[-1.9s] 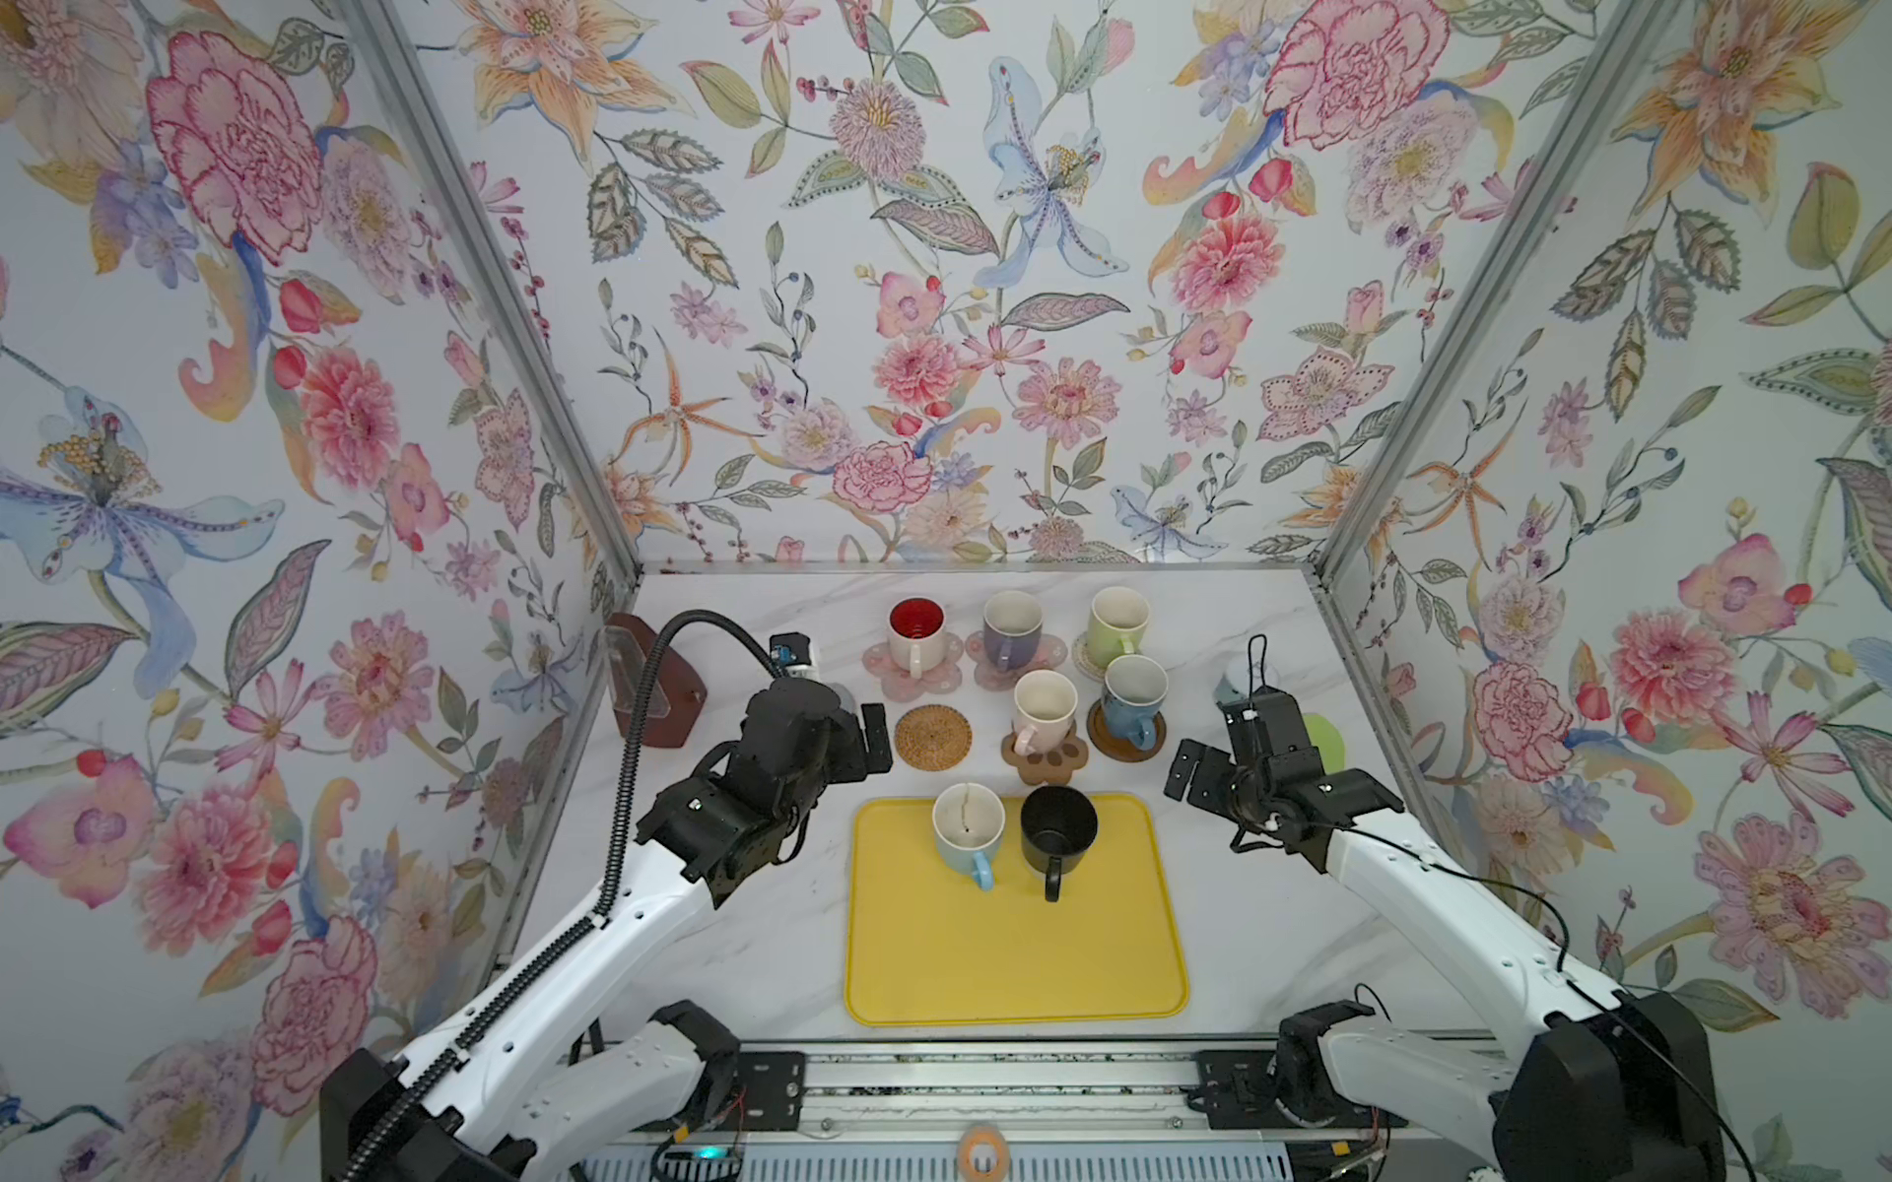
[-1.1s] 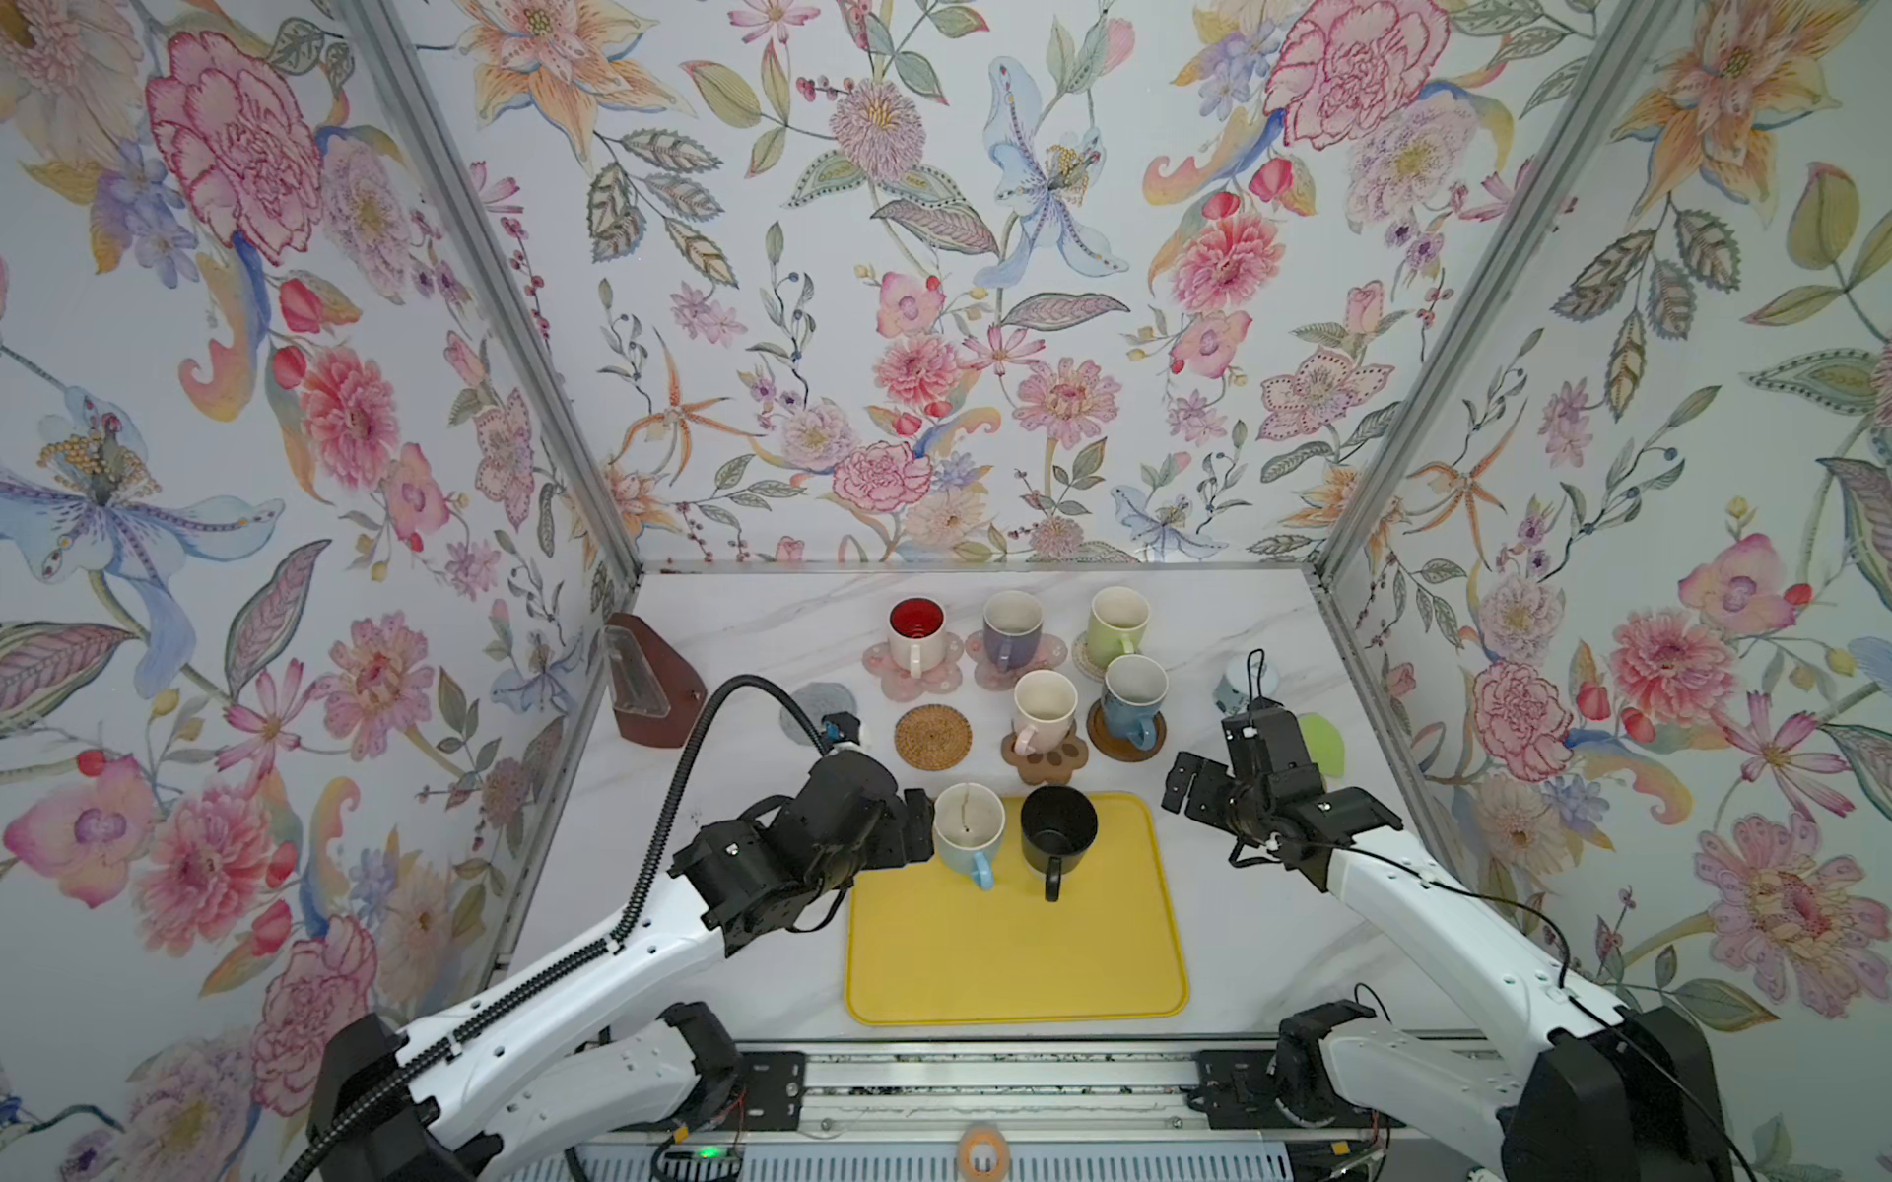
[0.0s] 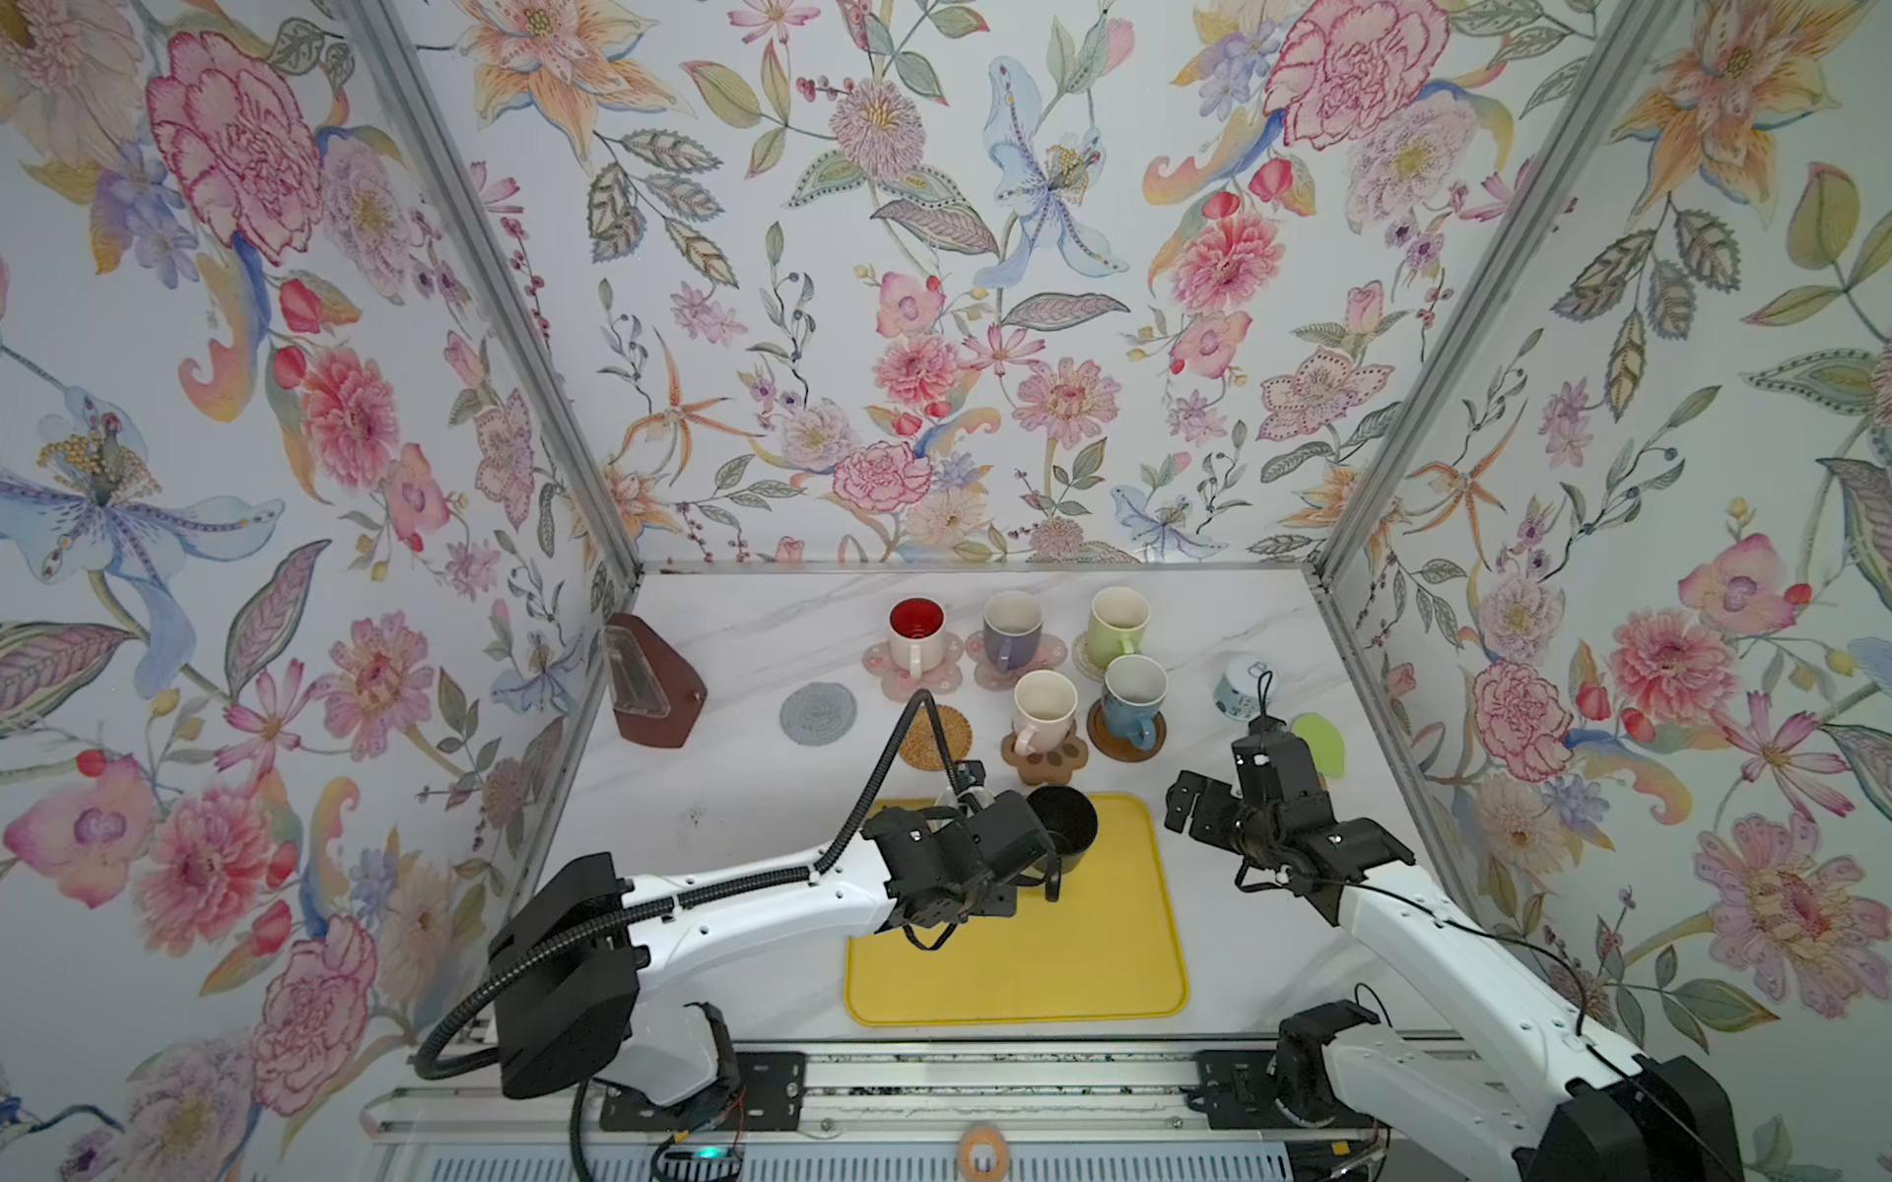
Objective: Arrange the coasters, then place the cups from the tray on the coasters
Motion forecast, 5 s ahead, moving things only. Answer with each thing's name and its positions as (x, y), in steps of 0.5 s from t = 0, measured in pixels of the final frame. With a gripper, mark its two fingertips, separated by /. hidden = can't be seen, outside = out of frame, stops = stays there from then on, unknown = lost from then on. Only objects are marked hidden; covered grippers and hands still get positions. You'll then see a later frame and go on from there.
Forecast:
left gripper: (990, 824)/(1026, 851) (1003, 827)/(1028, 847) (1005, 825)/(1022, 836) (1002, 817)/(1016, 826) (990, 814)/(1003, 822) (979, 810)/(990, 819) (922, 768)/(934, 776) (843, 700)/(857, 704) (816, 669)/(831, 672) stops

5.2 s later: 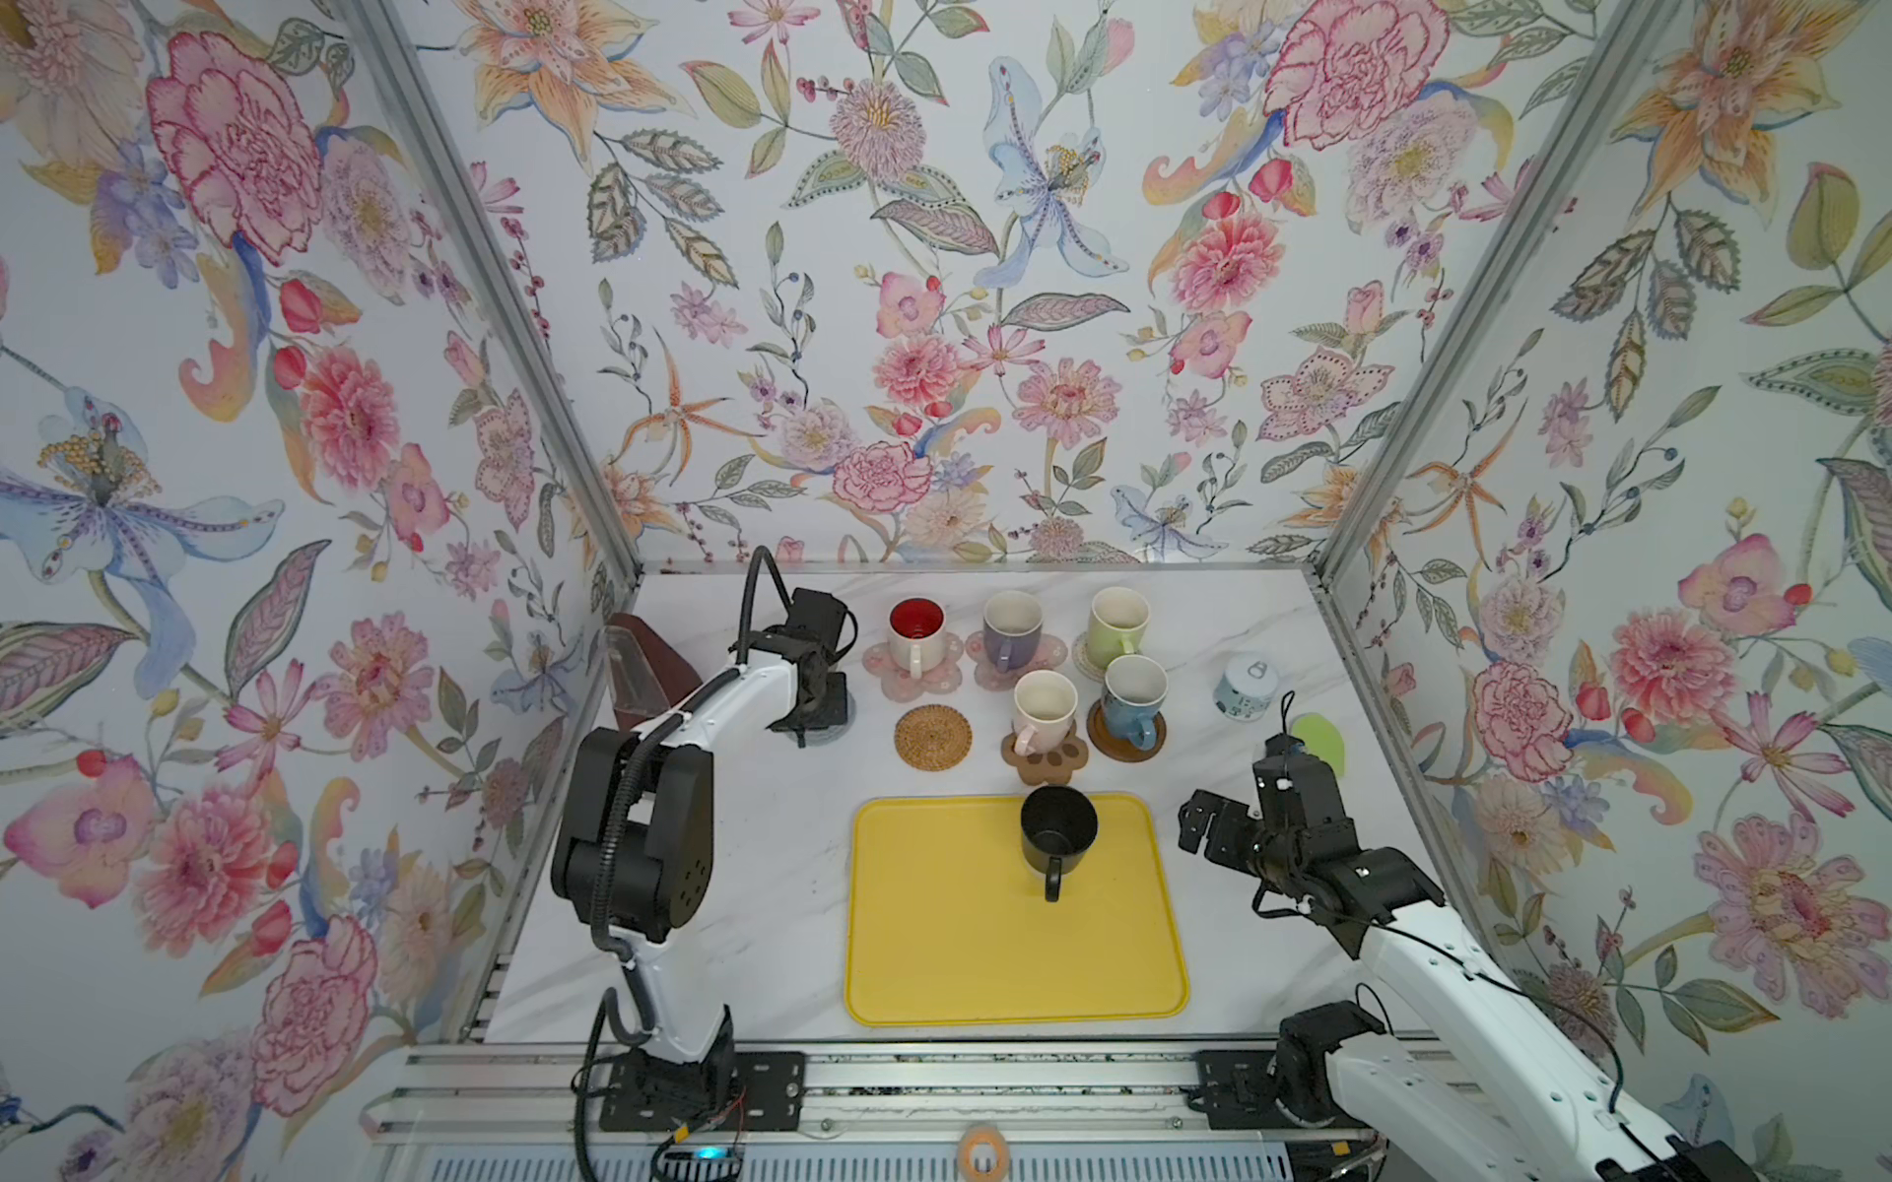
left gripper: (816, 677)/(831, 680) (816, 677)/(831, 680) (813, 678)/(835, 681) (805, 673)/(837, 676) (773, 661)/(818, 662) (726, 727)/(778, 722) stops
right gripper: (1194, 792)/(1242, 783) (1194, 792)/(1242, 783) (1194, 792)/(1242, 783) (1194, 792)/(1241, 783) (1187, 790)/(1235, 781) (1153, 783)/(1200, 773) (1069, 833)/(1109, 814) (1048, 841)/(1081, 823) (1043, 836)/(1068, 822) (1039, 833)/(1057, 822) (1035, 833)/(1046, 824)

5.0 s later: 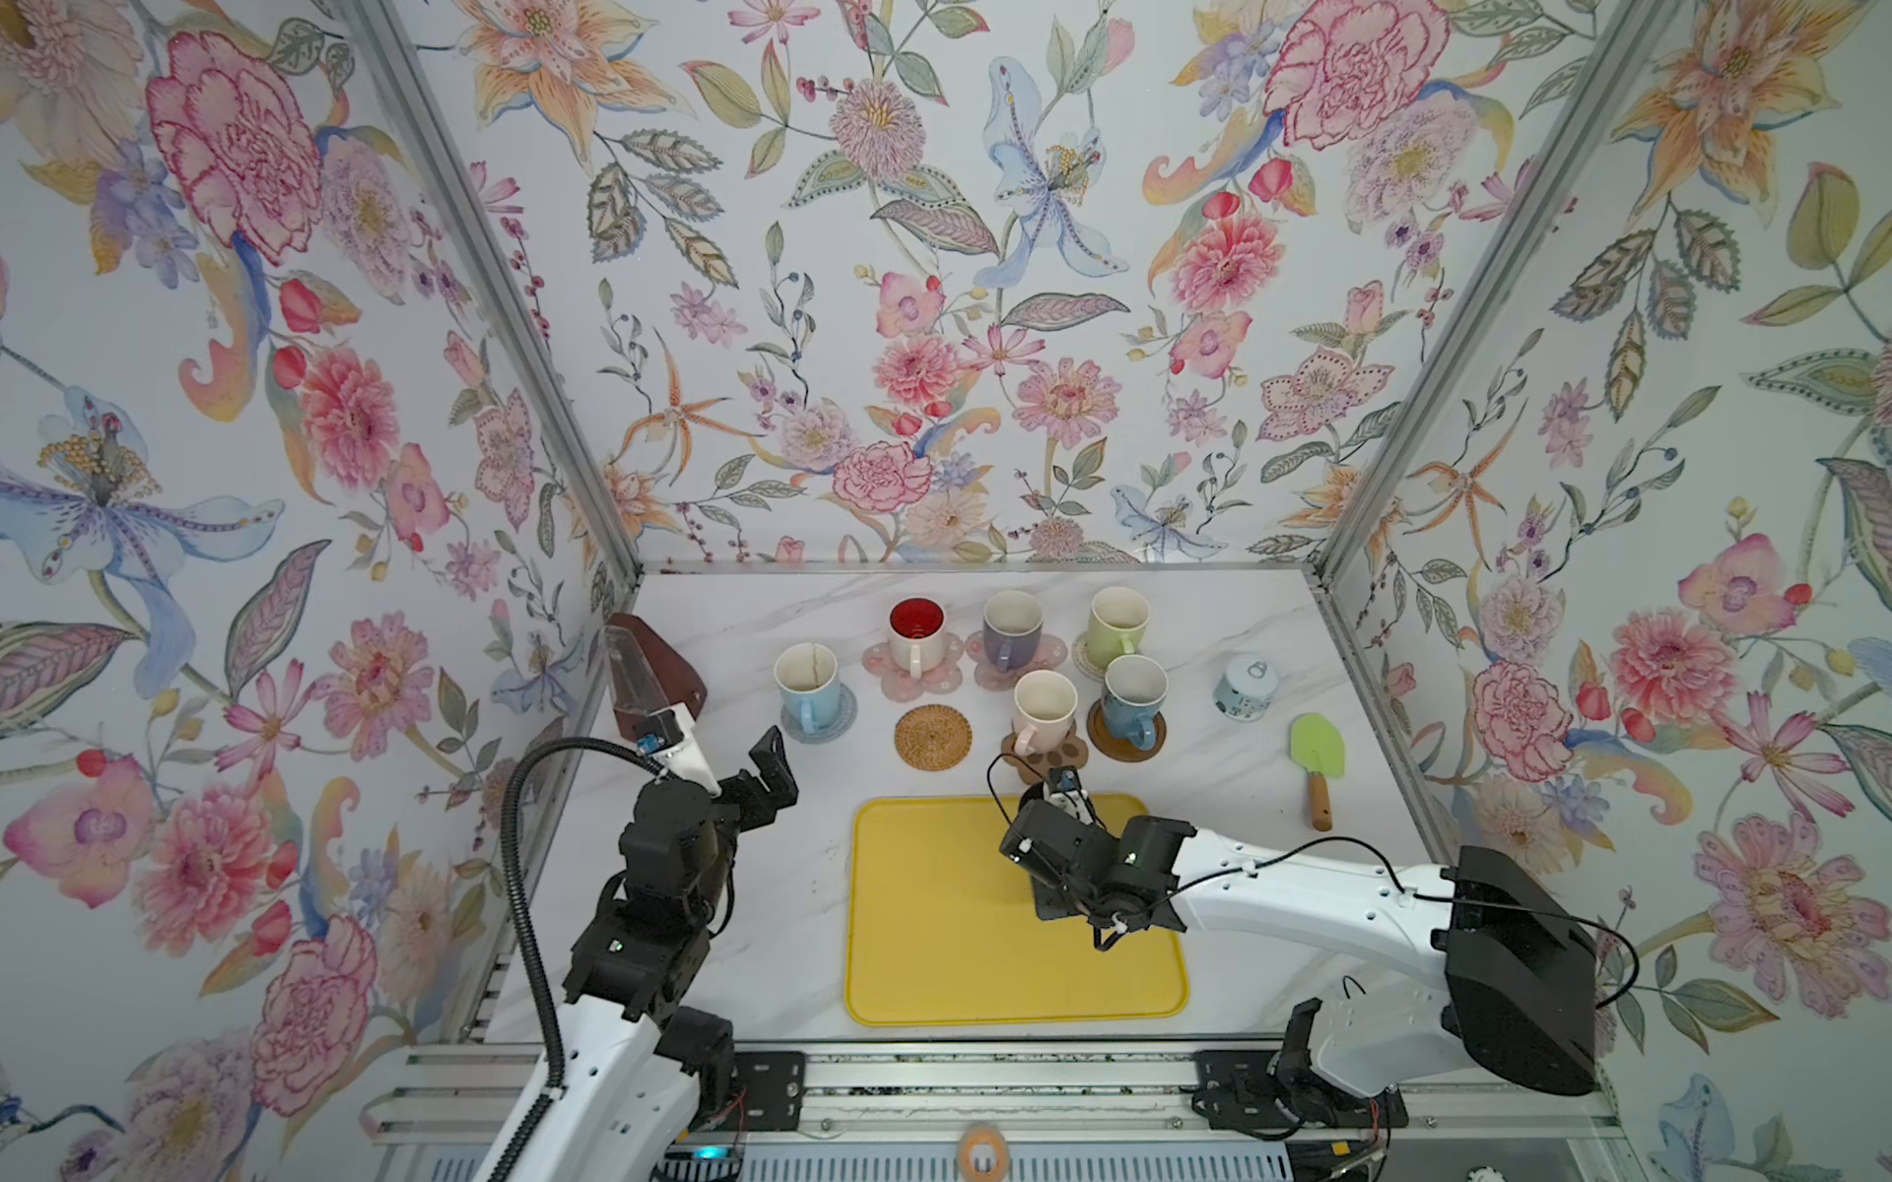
black mug: (1053, 827) hidden hidden hidden hidden hidden hidden hidden (931, 709) stops
left gripper: (715, 733)/(772, 730) (712, 738)/(770, 735) (709, 742)/(769, 739) (709, 742)/(769, 739) (709, 742)/(769, 739) (709, 742)/(769, 739) (709, 742)/(769, 739) (709, 742)/(769, 739) (707, 745)/(769, 742) (682, 749)/(758, 748) (660, 760)/(733, 756)
right gripper: (1035, 833)/(1046, 824) (981, 787)/(993, 780) (939, 738)/(951, 732) (924, 716)/(936, 710) (918, 709)/(930, 703) (916, 709)/(929, 703) (913, 709)/(932, 700) (907, 703)/(935, 692) (922, 712)/(961, 697) (1023, 735)/(1071, 726) (1132, 737)/(1198, 732)

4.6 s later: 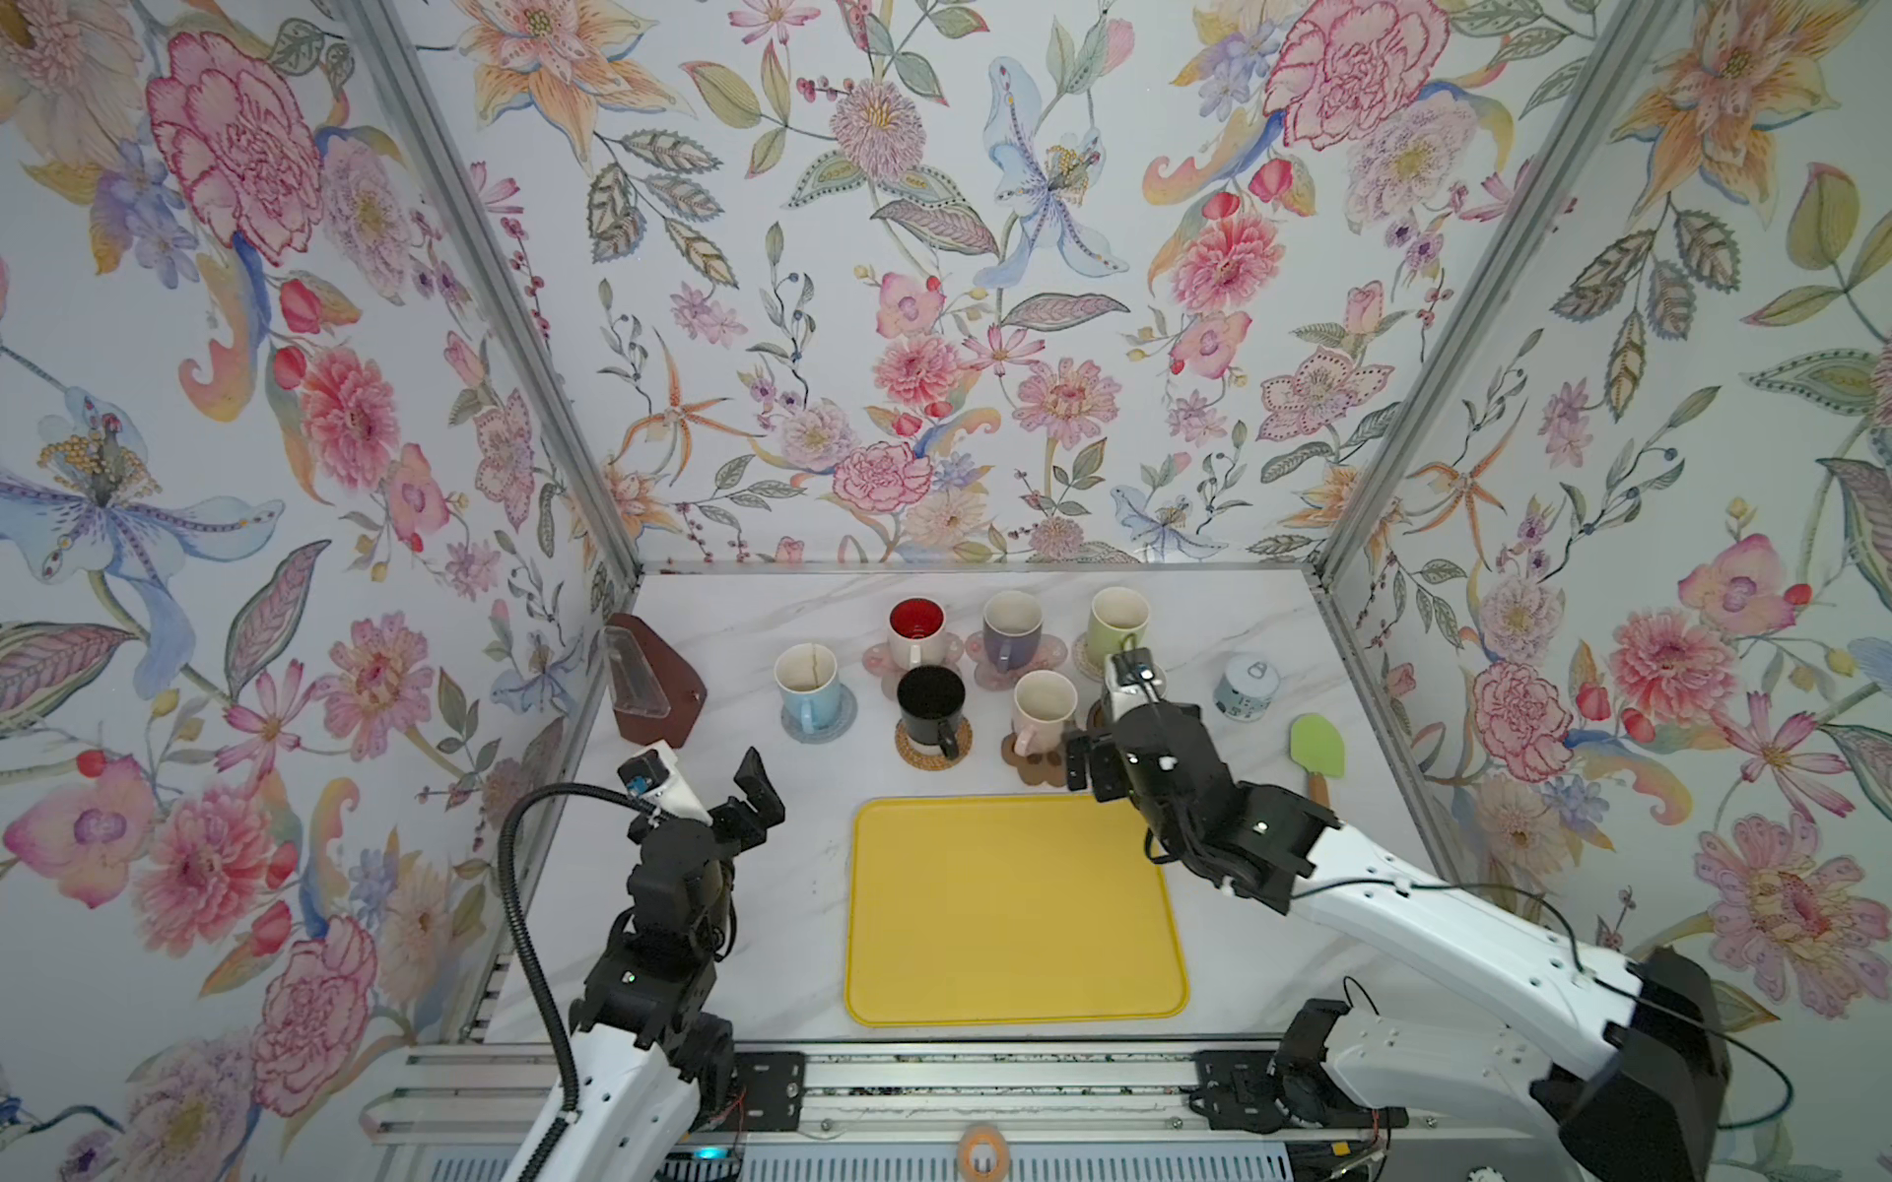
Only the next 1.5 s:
right gripper: (1070, 733)/(1120, 727) (1155, 738)/(1226, 734) (1219, 735)/(1300, 736) (1242, 724)/(1321, 730)

